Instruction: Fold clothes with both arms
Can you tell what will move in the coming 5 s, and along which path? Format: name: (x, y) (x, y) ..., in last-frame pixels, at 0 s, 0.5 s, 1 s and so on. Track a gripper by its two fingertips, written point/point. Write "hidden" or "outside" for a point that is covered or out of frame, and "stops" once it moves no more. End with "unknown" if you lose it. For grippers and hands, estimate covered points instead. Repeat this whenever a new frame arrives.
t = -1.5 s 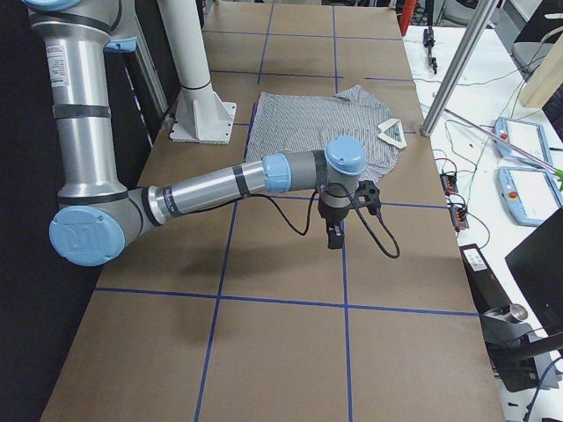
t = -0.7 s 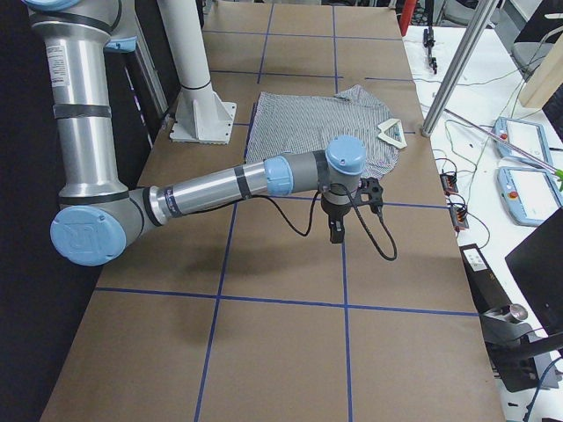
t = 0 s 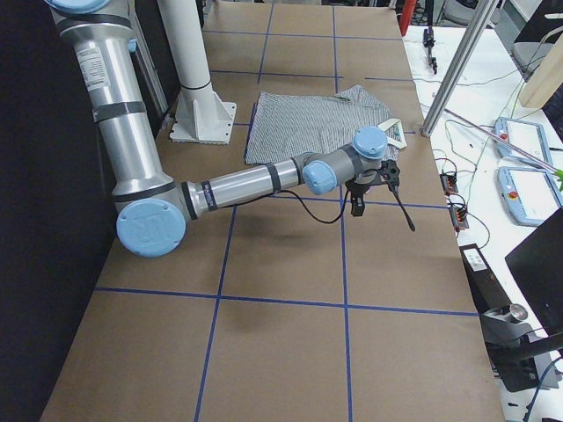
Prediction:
robot's left gripper: outside outside outside/(316, 0) (318, 0)/(315, 2) (318, 0)/(315, 3) (318, 1)/(315, 4) (318, 1)/(315, 4) (319, 2)/(315, 5) (331, 25)/(329, 30) (345, 70)/(346, 78) (356, 83)/(358, 92)
robot's right gripper: (351, 187)/(354, 212) (372, 177)/(370, 197) (371, 182)/(366, 197) (367, 187)/(363, 197) (367, 189)/(366, 190) (369, 177)/(369, 177) (364, 148)/(364, 148) (374, 148)/(373, 150) (375, 131)/(369, 144) (355, 126)/(347, 145) (349, 127)/(341, 147)

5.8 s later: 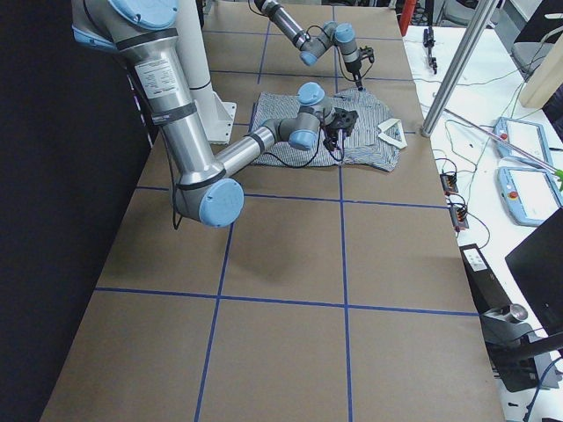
robot's left gripper: (359, 88)/(360, 92) (362, 90)/(362, 90) (358, 107)/(358, 107) (361, 111)/(361, 111) (349, 104)/(353, 108) (321, 92)/(323, 94) (311, 86)/(313, 88) stops
robot's right gripper: (346, 129)/(338, 149) (346, 127)/(338, 147) (345, 127)/(338, 147) (343, 127)/(336, 147) (334, 124)/(326, 143) (290, 118)/(279, 135) (262, 137)/(250, 150) (257, 148)/(246, 158) (255, 155)/(245, 164) (249, 161)/(248, 163) (250, 152)/(250, 152)

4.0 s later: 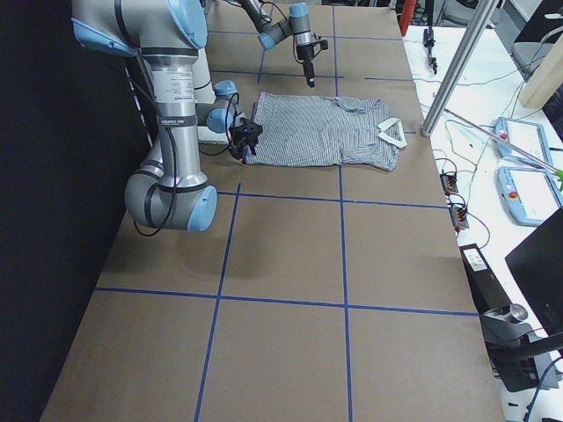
robot's left gripper: (310, 87)/(312, 89) (310, 87)/(312, 89) (307, 86)/(310, 88) (281, 91)/(284, 95) (267, 91)/(270, 97) (263, 92)/(265, 98) (262, 94)/(264, 98) (261, 94)/(261, 94) (248, 85)/(248, 85) (233, 79)/(233, 79) (277, 88)/(277, 88)
robot's right gripper: (255, 155)/(245, 164) (249, 162)/(248, 163) (250, 151)/(250, 152) (251, 145)/(251, 145) (253, 145)/(252, 145) (252, 145)/(252, 146) (252, 145)/(252, 146) (253, 146)/(252, 146) (239, 147)/(238, 147) (234, 145)/(234, 145) (281, 137)/(281, 137)

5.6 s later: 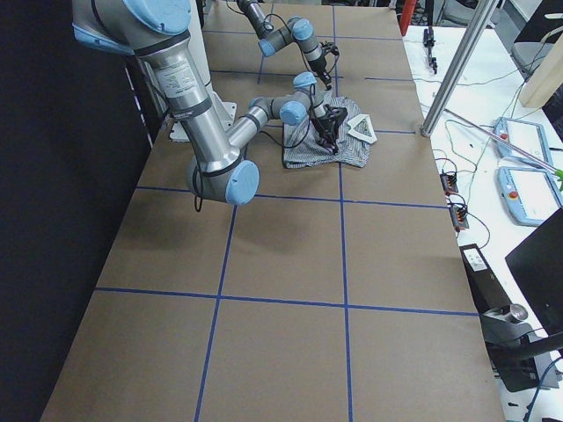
robot's left gripper: (328, 90)/(328, 90) (343, 89)/(344, 89) (347, 93)/(347, 93) (347, 95)/(347, 95) (349, 92)/(350, 93) (346, 86)/(348, 87) stops
robot's right gripper: (335, 151)/(335, 152) (354, 158)/(354, 158) (363, 158)/(363, 158) (366, 159)/(366, 159) (366, 159)/(365, 162) (352, 154)/(349, 159) (313, 154)/(306, 164) (305, 158)/(299, 168) (306, 161)/(300, 171) (305, 165)/(301, 170) (301, 163)/(301, 164)

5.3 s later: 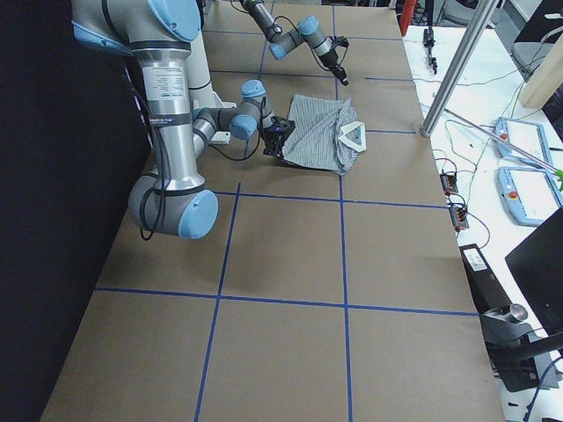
striped polo shirt: (322, 134) (289, 144) (276, 148) (276, 148) (276, 148) (276, 148) (285, 143) (295, 139) (304, 134) (313, 128) (317, 126)
robot's left gripper: (344, 86)/(347, 87) (336, 88)/(338, 88) (307, 93)/(310, 94) (277, 98)/(280, 101) (273, 103)/(276, 107) (275, 106)/(278, 109) (281, 106)/(281, 106) (301, 101)/(301, 101) (342, 99)/(342, 99) (357, 99)/(357, 99) (358, 92)/(360, 94)
robot's right gripper: (283, 159)/(283, 159) (226, 154)/(226, 154) (243, 145)/(235, 155) (271, 133)/(257, 149) (273, 139)/(259, 154) (273, 143)/(259, 158) (273, 145)/(260, 160) (274, 143)/(260, 157) (275, 140)/(261, 155) (276, 135)/(262, 150) (276, 124)/(264, 140)

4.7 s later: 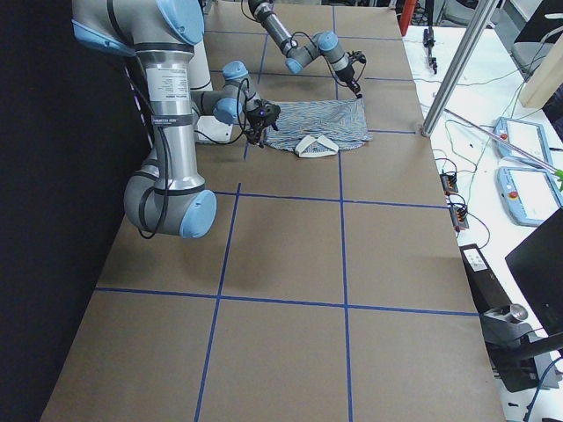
robot's left gripper: (359, 99)/(359, 99) (352, 86)/(354, 87) (346, 84)/(349, 85) (344, 86)/(347, 88) (344, 87)/(346, 88) (344, 87)/(346, 89) (344, 87)/(346, 89) (328, 89)/(331, 90) (280, 94)/(283, 96) (263, 100)/(266, 103) (259, 101)/(263, 104)
robot's right gripper: (276, 132)/(263, 147) (276, 121)/(264, 136) (277, 121)/(264, 135) (278, 130)/(267, 142) (278, 137)/(268, 147) (276, 142)/(270, 148) (273, 142)/(272, 143) (271, 136)/(271, 136) stops

